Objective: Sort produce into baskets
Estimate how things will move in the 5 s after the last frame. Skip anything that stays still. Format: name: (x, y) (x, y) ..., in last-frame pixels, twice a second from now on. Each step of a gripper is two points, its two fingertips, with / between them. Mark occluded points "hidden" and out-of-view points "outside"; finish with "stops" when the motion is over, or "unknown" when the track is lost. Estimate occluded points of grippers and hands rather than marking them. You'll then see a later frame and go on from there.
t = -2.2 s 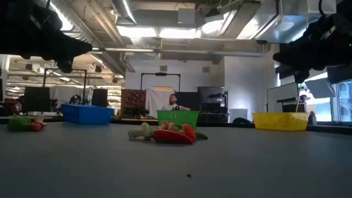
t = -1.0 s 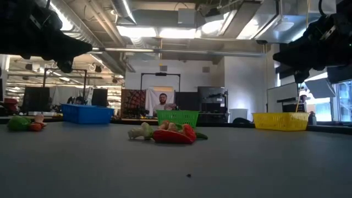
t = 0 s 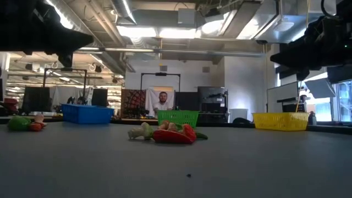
small red pepper: (174, 126) (174, 126) (174, 126) (174, 126) (174, 126) (174, 126) (174, 126) (174, 126) (174, 126) (176, 126) (183, 109)
robot's left gripper: (93, 39)/(93, 38) (95, 43)/(95, 42) (99, 25)/(99, 24) (108, 29)/(108, 28) (124, 34)/(124, 34) (130, 49)/(130, 49) (131, 54)/(131, 54) stops
robot's right gripper: (270, 60)/(270, 61) (270, 57)/(270, 57) (263, 65)/(263, 65) (237, 63)/(237, 63) (202, 81)/(202, 81) (198, 105)/(198, 106) (190, 115)/(190, 115) (188, 123)/(188, 122) (187, 129)/(187, 129) (188, 129)/(188, 129) (189, 107)/(189, 107)

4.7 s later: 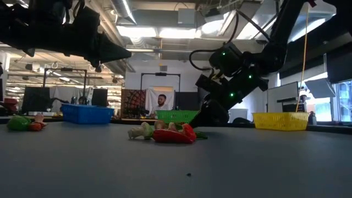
small red pepper: (178, 127) (186, 97) (187, 101) (188, 105) (189, 107) (189, 108) hidden hidden hidden hidden hidden
robot's left gripper: (131, 54)/(131, 54) (131, 54)/(131, 54) (131, 51)/(132, 51) (131, 52)/(131, 52) (131, 53)/(131, 53) (131, 53)/(131, 53) (131, 52)/(131, 52) (131, 53)/(132, 51) (138, 51)/(141, 47) (153, 76)/(156, 74) (162, 106)/(165, 106)
robot's right gripper: (188, 124)/(188, 124) (192, 96)/(192, 96) (196, 86)/(196, 86) (196, 100)/(196, 100) (197, 106)/(197, 106) (197, 106)/(197, 106) (198, 108)/(199, 107) (194, 77)/(195, 78) (202, 47)/(200, 50) (232, 54)/(224, 58) (253, 105)/(246, 107)

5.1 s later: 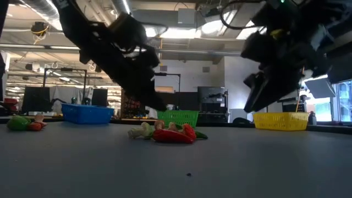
pinkish mushroom: (159, 126) (159, 126) (160, 126) (160, 123) (156, 110) (146, 87) (137, 76) (127, 80) (112, 88) (99, 95) (93, 100)
robot's left gripper: (162, 111)/(165, 111) (159, 123)/(161, 125) (160, 124)/(160, 125) (159, 125)/(159, 125) (157, 104)/(157, 104) (145, 82)/(145, 82) (135, 73)/(136, 73) (127, 78)/(128, 78) (110, 86)/(111, 86) (97, 92)/(99, 93) (91, 96)/(94, 97)
robot's right gripper: (250, 111)/(244, 113) (246, 119)/(243, 119) (238, 112)/(237, 113) (236, 109)/(235, 110) (238, 112)/(237, 113) stops

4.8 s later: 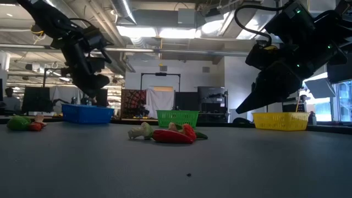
robot's left gripper: (92, 96)/(93, 96) (90, 95)/(95, 97) (103, 93)/(108, 94) (128, 81)/(133, 80) (147, 72)/(151, 69) (166, 73)/(169, 70) (179, 74)/(184, 69) (184, 95)/(189, 93) (178, 116)/(180, 118) (172, 124)/(174, 127) (173, 127)/(173, 128)
robot's right gripper: (237, 112)/(236, 112) (237, 112)/(236, 112) (237, 112)/(236, 112) (237, 111)/(236, 112) (237, 111)/(236, 112) (237, 111)/(236, 112) (234, 108)/(234, 109) (227, 98)/(228, 101) (230, 101)/(230, 104) (230, 101)/(230, 105) (232, 101)/(231, 107)

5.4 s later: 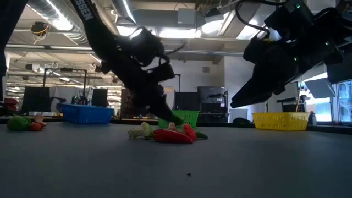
small green pepper: (176, 120) (185, 72) (192, 54) (194, 50) (194, 50) (194, 50) (211, 58) (241, 68) (256, 87) (267, 104) hidden
robot's left gripper: (176, 120)/(176, 120) (185, 74)/(185, 74) (192, 57)/(192, 56) (194, 53)/(194, 52) (195, 51)/(195, 50) (194, 52)/(195, 50) (185, 51)/(185, 47) (183, 57)/(183, 53) stops
robot's right gripper: (231, 100)/(230, 105) (215, 72)/(214, 79) (202, 49)/(202, 58) (199, 41)/(199, 49) (199, 47)/(199, 50) (199, 49)/(199, 50) (213, 57)/(214, 58) (242, 69)/(243, 68) (257, 85)/(259, 84) (267, 102)/(269, 102) (269, 116)/(272, 115)

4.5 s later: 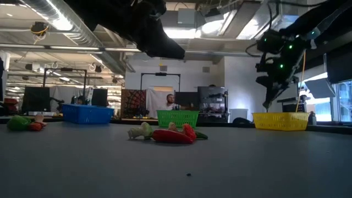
pale green cauliflower floret: (141, 131) (141, 131) (141, 131) (141, 131) (141, 131) (141, 131) (141, 131) (143, 130) (145, 129) (149, 90) (136, 76)
robot's left gripper: (183, 56)/(183, 53) (183, 56)/(183, 53) (183, 56)/(183, 52) (170, 75)/(169, 70) (143, 99)/(136, 96) (141, 116)/(131, 114) (147, 131)/(134, 127) (142, 137)/(138, 136) (142, 130)/(141, 130) (148, 87)/(148, 87) (133, 78)/(133, 79)
robot's right gripper: (267, 102)/(269, 102) (269, 116)/(272, 115) (255, 106)/(261, 106) (233, 84)/(235, 88) (230, 79)/(227, 87) (229, 80)/(228, 90) (229, 80)/(228, 90) (229, 81)/(228, 90) (227, 81)/(227, 90) (224, 82)/(226, 90) (220, 81)/(223, 87)

